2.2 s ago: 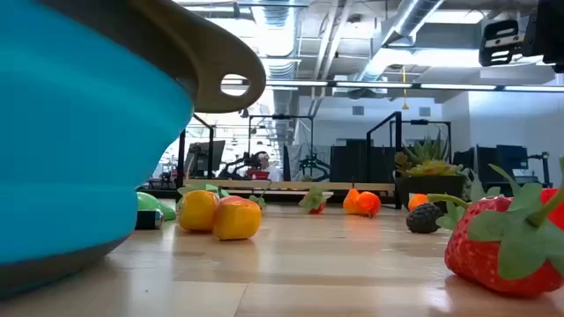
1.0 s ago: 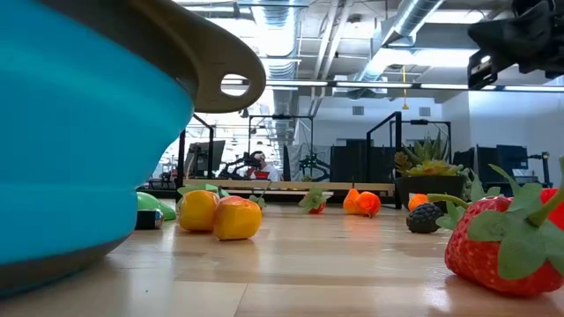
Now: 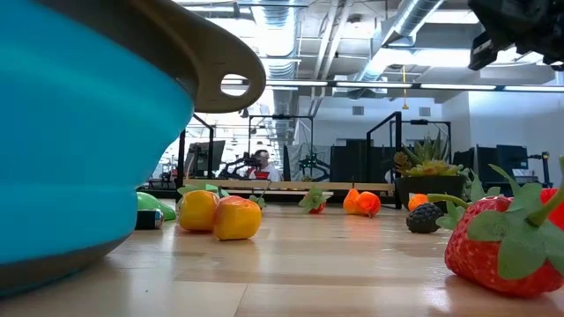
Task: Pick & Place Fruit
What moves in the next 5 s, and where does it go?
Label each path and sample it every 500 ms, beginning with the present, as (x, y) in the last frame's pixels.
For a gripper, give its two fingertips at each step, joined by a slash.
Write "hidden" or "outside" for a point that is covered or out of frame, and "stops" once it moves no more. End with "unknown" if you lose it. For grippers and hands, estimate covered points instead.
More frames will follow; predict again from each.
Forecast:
robot's left gripper: (137, 10)/(137, 10) (160, 25)/(160, 25) outside outside outside outside outside outside outside outside outside
robot's right gripper: outside outside outside outside outside outside outside outside (471, 0)/(471, 0) (470, 5)/(470, 5) (453, 42)/(453, 42)

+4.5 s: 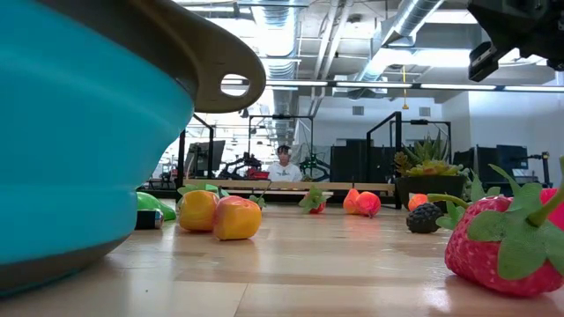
blue and gray colander: (70, 132) (70, 132) (70, 132) (70, 132) (70, 132) (69, 130) (68, 127) (67, 125) (66, 115) (94, 86) (140, 69)
robot's right gripper: (470, 5)/(470, 5) (453, 42)/(453, 42) stops

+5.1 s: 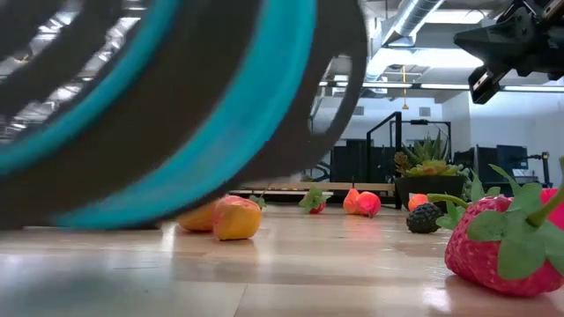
blue and gray colander: (150, 66) (217, 37) (274, 22) (282, 58) (281, 72) (284, 112) (284, 123) (289, 133) (292, 155) (287, 156) (287, 157)
robot's left gripper: outside outside outside (261, 29)/(261, 29) (258, 50)/(258, 50) (268, 95)/(268, 96) (270, 103)/(270, 103) (274, 110)/(274, 111) (273, 133)/(273, 133) (274, 131)/(272, 136) (280, 117)/(277, 127)

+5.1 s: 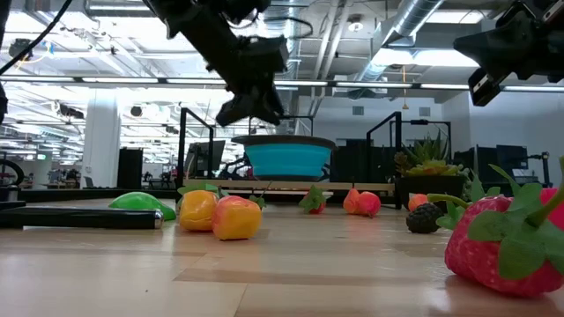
robot's left gripper: (281, 109)/(278, 119) (278, 39)/(280, 41) (270, 28)/(274, 24) (264, 16)/(264, 15) (213, 8)/(213, 8) outside outside outside outside outside outside
robot's right gripper: (455, 45)/(455, 45) (455, 45)/(455, 45) (455, 48)/(455, 48) (455, 60)/(455, 60) (455, 61)/(455, 61) (455, 60)/(455, 60) (455, 60)/(455, 60) (455, 40)/(455, 40) (454, 32)/(454, 32) (440, 31)/(440, 31) (448, 23)/(448, 23)

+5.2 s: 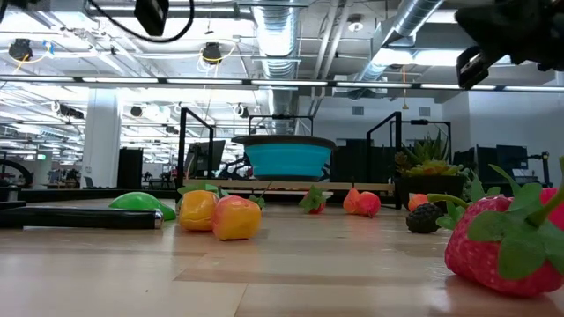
robot's left gripper: outside outside (182, 21)/(182, 21) (186, 14)/(186, 14) (147, 30)/(147, 30) (111, 111)/(111, 111) (75, 167)/(57, 162) (84, 171)/(56, 162) (59, 199)/(26, 196) (44, 228)/(8, 234) (31, 231)/(16, 234)
robot's right gripper: (460, 14)/(460, 14) (465, 7)/(465, 7) (465, 8)/(465, 8) (465, 9)/(465, 9) (463, 10)/(463, 10) (458, 14)/(458, 14) (458, 23)/(458, 23) (458, 28)/(458, 28) stops

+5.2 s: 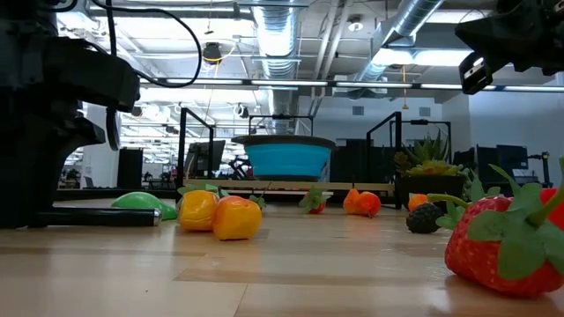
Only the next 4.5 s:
black kitchen knife: (25, 215) (22, 171) (46, 125) (73, 94) (102, 87) (119, 90) (127, 90) (130, 85) (133, 81) (137, 77)
robot's left gripper: (27, 233)/(11, 235) (34, 178)/(20, 173) (71, 123)/(64, 112) (100, 97)/(94, 81) (133, 100)/(132, 86) (167, 106)/(169, 93) (172, 103)/(175, 90) (174, 97)/(176, 84) (182, 90)/(184, 76) (182, 92)/(185, 72)
robot's right gripper: (458, 30)/(458, 30) (461, 23)/(461, 23) outside outside outside (250, 37)/(250, 37) (248, 43)/(247, 42) (249, 71)/(239, 62) (238, 96)/(234, 91) (240, 96)/(237, 94)

